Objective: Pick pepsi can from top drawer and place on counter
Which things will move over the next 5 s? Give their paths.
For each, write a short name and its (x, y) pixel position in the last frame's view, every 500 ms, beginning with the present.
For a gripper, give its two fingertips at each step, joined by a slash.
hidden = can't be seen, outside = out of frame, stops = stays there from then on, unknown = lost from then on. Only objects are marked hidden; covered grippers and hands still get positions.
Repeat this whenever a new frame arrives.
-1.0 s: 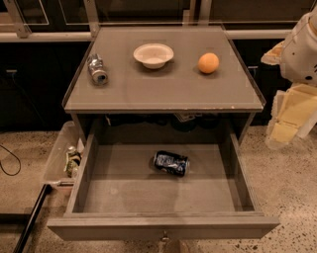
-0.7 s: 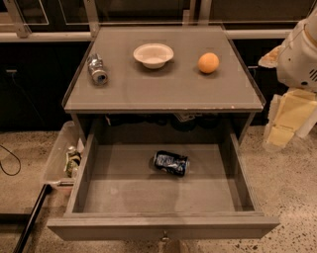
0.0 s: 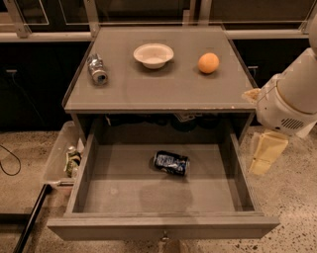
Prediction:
robot gripper: (255, 174)/(242, 96) (247, 180)/(238, 105) (222, 197)/(224, 131) (199, 200)/(203, 141) (196, 200)/(201, 142) (185, 194)/(192, 140) (176, 188)/(185, 138) (172, 184)/(181, 141) (170, 173)/(176, 151) stops

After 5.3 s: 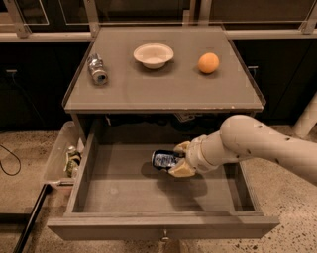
blue Pepsi can: (170, 161) (174, 148) (177, 136) (181, 120) (186, 99) (181, 81) (176, 71) (176, 69) (175, 69) (175, 70) (173, 73)
robot gripper: (169, 171)/(174, 149) (173, 160)/(179, 135) (177, 148)/(183, 121) (181, 134)/(187, 105) (185, 114)/(192, 85) (180, 94)/(186, 67) (176, 83)/(182, 59) (175, 80)/(182, 58) (175, 78)/(182, 59) (175, 79)/(182, 60) (173, 83)/(180, 62)

